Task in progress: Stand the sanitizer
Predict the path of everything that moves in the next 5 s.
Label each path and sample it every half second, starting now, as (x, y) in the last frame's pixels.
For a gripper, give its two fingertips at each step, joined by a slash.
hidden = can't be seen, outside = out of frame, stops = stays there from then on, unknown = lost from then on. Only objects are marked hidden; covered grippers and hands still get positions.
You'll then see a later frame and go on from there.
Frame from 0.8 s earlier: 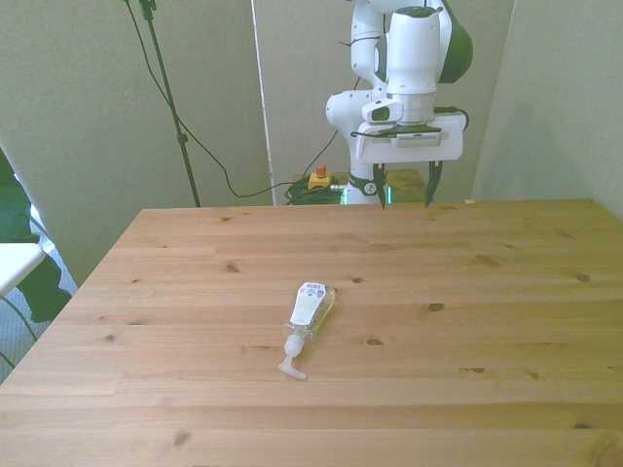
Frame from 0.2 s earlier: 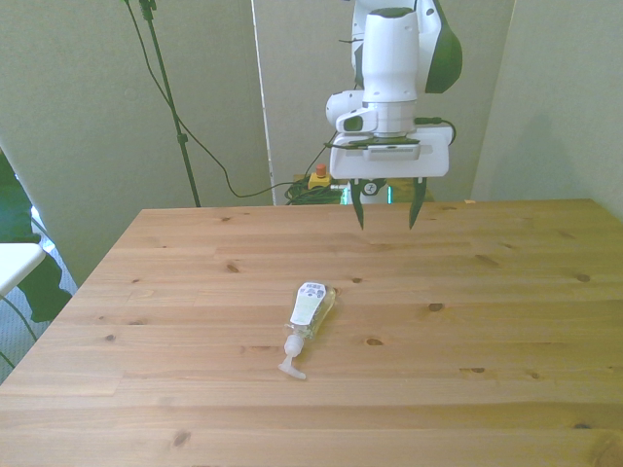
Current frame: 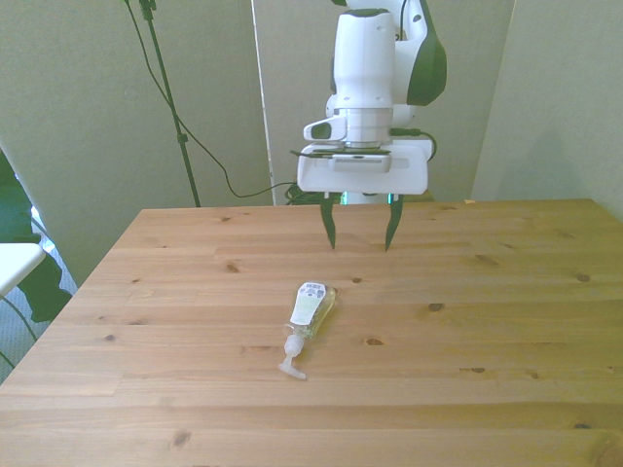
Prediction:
clear pump sanitizer bottle: (309, 320) (309, 320) (309, 320) (309, 320) (307, 319) (301, 319) (305, 321) (346, 318) (374, 323) (393, 332) (393, 328)
robot gripper: (333, 249)/(386, 251) (294, 317)/(349, 327) (273, 349)/(326, 366) (265, 357)/(316, 376) (264, 359)/(301, 373) (266, 360)/(282, 368) (274, 362)/(289, 369) (318, 341)/(335, 344) (353, 324)/(371, 327) (384, 310)/(401, 313) (379, 305)/(407, 310)

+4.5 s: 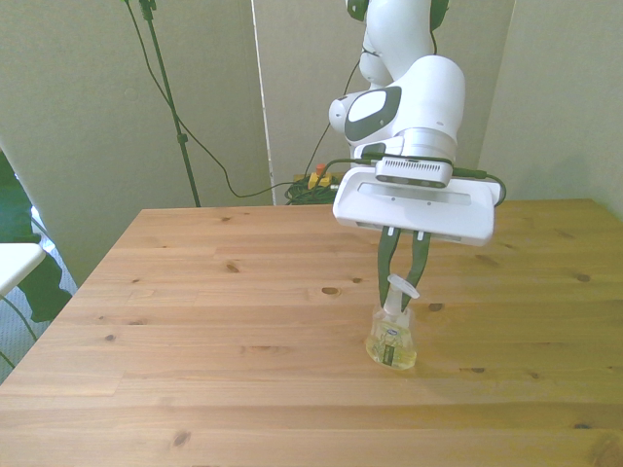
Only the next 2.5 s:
robot gripper: (384, 310)/(401, 313) (379, 305)/(407, 310) (375, 300)/(413, 307) (371, 295)/(420, 305) (378, 283)/(434, 292) (378, 270)/(431, 275)

